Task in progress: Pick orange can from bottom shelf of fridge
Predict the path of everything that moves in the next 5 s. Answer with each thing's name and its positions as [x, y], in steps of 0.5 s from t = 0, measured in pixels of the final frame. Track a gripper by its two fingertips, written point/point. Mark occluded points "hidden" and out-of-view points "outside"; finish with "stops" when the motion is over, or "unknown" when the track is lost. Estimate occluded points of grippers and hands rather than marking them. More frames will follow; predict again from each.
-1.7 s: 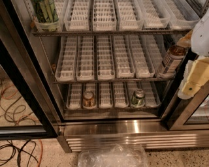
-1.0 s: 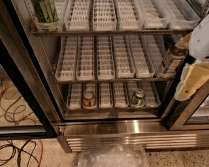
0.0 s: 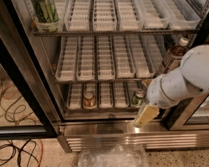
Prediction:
robot gripper: [135, 126]/[143, 82] [133, 122]/[141, 78] [128, 123]/[140, 81] [119, 124]/[136, 87] [98, 120]/[122, 90] [83, 116]/[111, 89] [80, 114]/[109, 87] [78, 113]/[108, 86] [80, 114]/[110, 88] [83, 115]/[112, 89] [83, 117]/[112, 91]

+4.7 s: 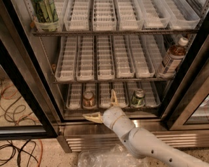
robot gripper: [83, 116]/[113, 90] [82, 117]/[111, 92] [81, 118]/[110, 93] [77, 120]/[106, 96] [72, 121]/[102, 99] [70, 122]/[101, 102] [69, 124]/[102, 106] [69, 125]/[102, 109] [67, 123]/[102, 109] [67, 120]/[102, 109] [71, 116]/[98, 107]

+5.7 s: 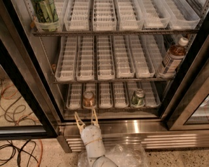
robot gripper: [75, 113]/[93, 109] [73, 114]/[96, 108] [74, 113]/[97, 106] [77, 110]/[97, 102] [77, 107]/[96, 98] [78, 104]/[96, 96] [80, 98]/[98, 92] [79, 98]/[98, 92] [81, 96]/[95, 91] stops

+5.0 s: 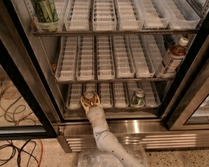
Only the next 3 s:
orange can: [89, 98] [89, 97] [86, 94] [85, 93] [86, 97] [84, 106] [83, 118]
robot gripper: [82, 96]/[95, 92] [81, 95]/[94, 91] [78, 93]/[93, 89] [76, 92]/[91, 87] [77, 97]/[92, 92] [75, 107]/[92, 101] [73, 119]/[89, 111]

